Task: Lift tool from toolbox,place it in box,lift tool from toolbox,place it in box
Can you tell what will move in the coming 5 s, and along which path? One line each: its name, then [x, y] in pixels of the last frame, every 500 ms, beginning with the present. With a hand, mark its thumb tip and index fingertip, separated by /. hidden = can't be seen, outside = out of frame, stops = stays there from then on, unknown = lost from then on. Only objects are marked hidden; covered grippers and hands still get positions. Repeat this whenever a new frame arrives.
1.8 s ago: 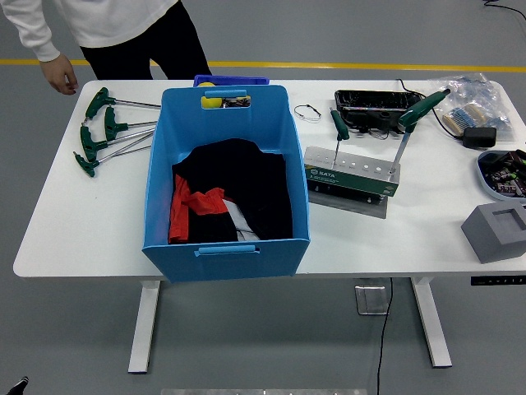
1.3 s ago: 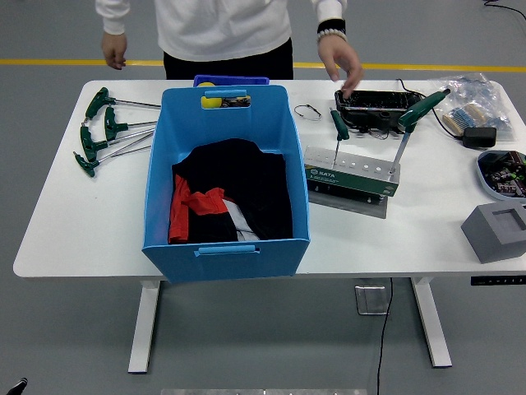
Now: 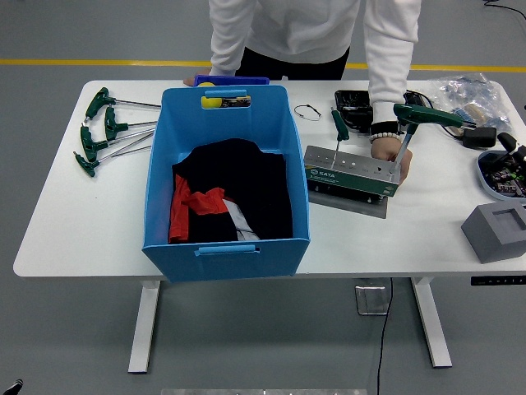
right robot hand: [500, 135]/[524, 105] [428, 142]/[454, 62] [394, 113]/[411, 46] [405, 130]/[416, 85] [403, 148]/[415, 104] [408, 145]/[422, 109] [406, 143]/[423, 111] [407, 142]/[424, 111] [407, 141]/[424, 111] [397, 140]/[418, 110] [391, 138]/[413, 108]
left robot hand: [21, 382]/[0, 393] [21, 382]/[0, 393] [28, 379]/[0, 393] [36, 379]/[10, 393] [39, 378]/[16, 393] [42, 371]/[21, 393] [43, 365]/[24, 393] [43, 362]/[25, 393] [43, 361]/[27, 393] [44, 358]/[30, 393] [44, 356]/[31, 392]

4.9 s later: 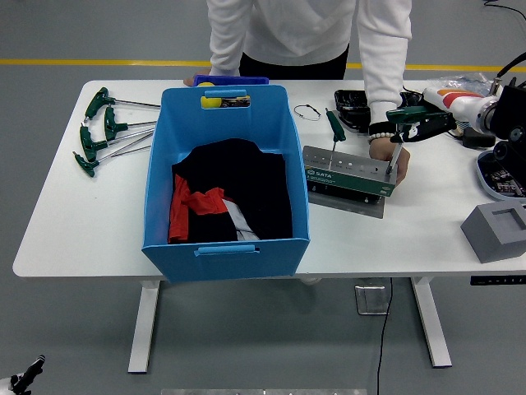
large green T-handle hex key: [407, 136] [408, 134] [408, 131] [410, 119] [415, 97] [414, 65] [379, 37] [298, 75] [252, 136] [260, 172] [250, 202]
right robot hand: [390, 139]/[413, 109] [395, 134]/[417, 106] [398, 127]/[419, 102] [396, 115]/[419, 89] [405, 93]/[429, 65] [405, 55]/[433, 28] [371, 19]/[398, 0] [283, 62]/[305, 27] [237, 129]/[249, 86] [257, 168]/[263, 131] [265, 185]/[269, 154]
left robot hand: [44, 356]/[30, 393] [44, 355]/[31, 392] [43, 357]/[30, 393] [42, 364]/[25, 393] [41, 370]/[21, 393] [38, 375]/[17, 393] [35, 378]/[12, 393] [37, 377]/[15, 393] [37, 374]/[16, 393] [36, 371]/[16, 393] [36, 368]/[18, 393]
human hand on the right: [376, 166]/[394, 187] [377, 166]/[394, 189] [377, 166]/[394, 188] [376, 165]/[394, 188] [377, 165]/[395, 187] [366, 158]/[384, 179] [306, 144]/[325, 157] [304, 150]/[323, 161] [305, 151]/[325, 162] [307, 151]/[327, 162] [309, 150]/[329, 161]

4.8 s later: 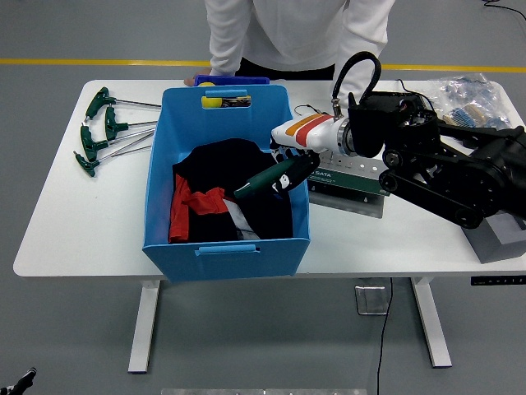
large green T-handle hex key: [266, 189] [225, 221] [217, 227] stops
right robot hand: [270, 188]/[274, 156] [257, 180]/[262, 149] [272, 166]/[281, 138] [309, 147]/[319, 116] [346, 127]/[355, 98] [344, 110]/[351, 118] [369, 112]/[359, 130] [376, 125]/[356, 141] [368, 117]/[352, 141] [364, 109]/[348, 135] [352, 110]/[341, 136]
left robot hand: [35, 369]/[16, 393] [37, 367]/[20, 393] [37, 369]/[19, 393] [37, 371]/[19, 393] [40, 372]/[22, 393] [44, 372]/[24, 393] [46, 373]/[26, 393] [47, 372]/[27, 393] [48, 367]/[30, 393] [48, 362]/[30, 393] [48, 360]/[31, 393]

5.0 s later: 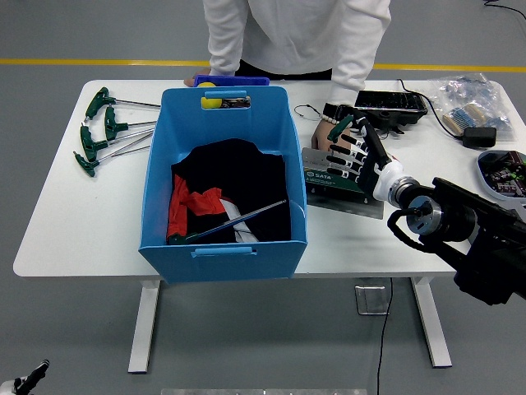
small green T-handle hex key: [336, 141] [336, 140] [336, 140] [334, 135] [333, 120] [335, 107] [332, 101] [338, 103] [339, 102] [343, 96] [342, 89]
right robot hand: [352, 110]/[341, 136] [358, 105]/[341, 130] [350, 102]/[335, 130] [345, 95]/[328, 118] [351, 74]/[325, 104] [359, 57]/[325, 92] [363, 51]/[325, 89] [371, 53]/[330, 91] [374, 53]/[332, 91] [381, 48]/[338, 84] [380, 45]/[334, 79]
left robot hand: [48, 360]/[31, 393] [46, 355]/[33, 390] [47, 353]/[33, 388] [48, 345]/[35, 379] [47, 347]/[33, 382] [47, 350]/[33, 386] [45, 355]/[31, 390] [47, 359]/[32, 393] stops
human hand on the right: [313, 150]/[327, 162] [313, 150]/[327, 162] [313, 150]/[327, 162] [313, 150]/[327, 162] [312, 149]/[326, 160] [311, 148]/[325, 160] [311, 148]/[325, 160] [311, 146]/[325, 158] [314, 145]/[325, 156] [324, 123]/[338, 142] [344, 90]/[358, 108]

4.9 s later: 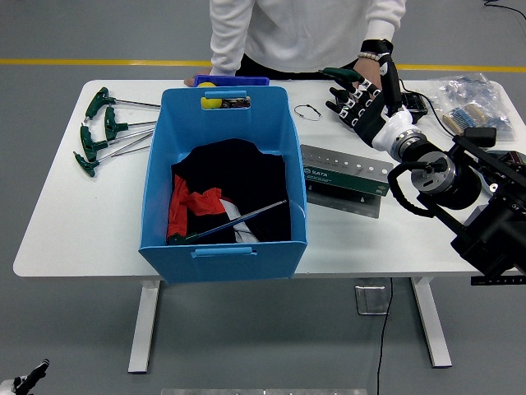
small green T-handle hex key: [344, 91] [335, 84] [274, 98] [229, 128] [220, 178] [207, 212] [206, 217] stops
right robot hand: [382, 48]/[334, 79] [371, 35]/[330, 77] [303, 48]/[270, 82] [246, 81]/[224, 110] [219, 142]/[212, 164] [199, 147]/[203, 169] [209, 137]/[219, 136] [246, 146]/[249, 114] [332, 146]/[338, 89] [399, 137]/[414, 84] [433, 141]/[442, 105]
left robot hand: [48, 360]/[31, 393] [48, 361]/[31, 393] [46, 363]/[29, 393] [46, 363]/[28, 393] [48, 362]/[30, 393] [49, 359]/[33, 393] [47, 359]/[30, 393] [44, 362]/[27, 393] [46, 364]/[28, 393] [46, 372]/[25, 393] [46, 374]/[25, 393]
human hand on the left: [200, 82]/[184, 81] [200, 82]/[184, 81] [194, 35]/[182, 37] [155, 5]/[147, 9] [62, 5]/[59, 12] [11, 39]/[10, 47] [24, 13]/[17, 22] outside outside outside outside
human hand on the right: [345, 89]/[359, 107] [340, 92]/[353, 111] [327, 105]/[344, 118] [283, 90]/[299, 98] [175, 43]/[182, 47] outside outside outside outside outside outside

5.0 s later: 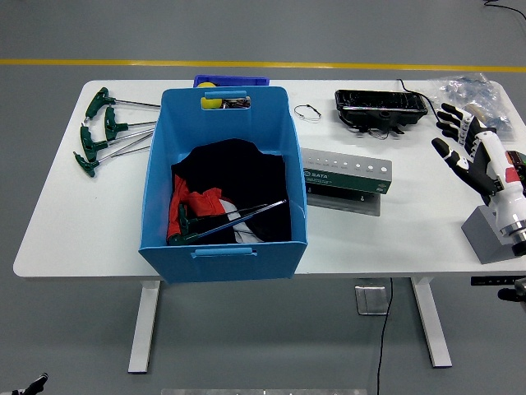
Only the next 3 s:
right robot hand: [433, 141]/[442, 105] [449, 132]/[456, 98] [443, 126]/[451, 97] [417, 143]/[422, 115] [406, 154]/[410, 122] [413, 156]/[419, 124] [419, 159]/[428, 129]
left robot hand: [46, 374]/[25, 393] [50, 374]/[27, 393] [36, 355]/[17, 387] [28, 343]/[10, 378] [29, 360]/[8, 391] [38, 370]/[16, 393] [57, 389]/[33, 393]

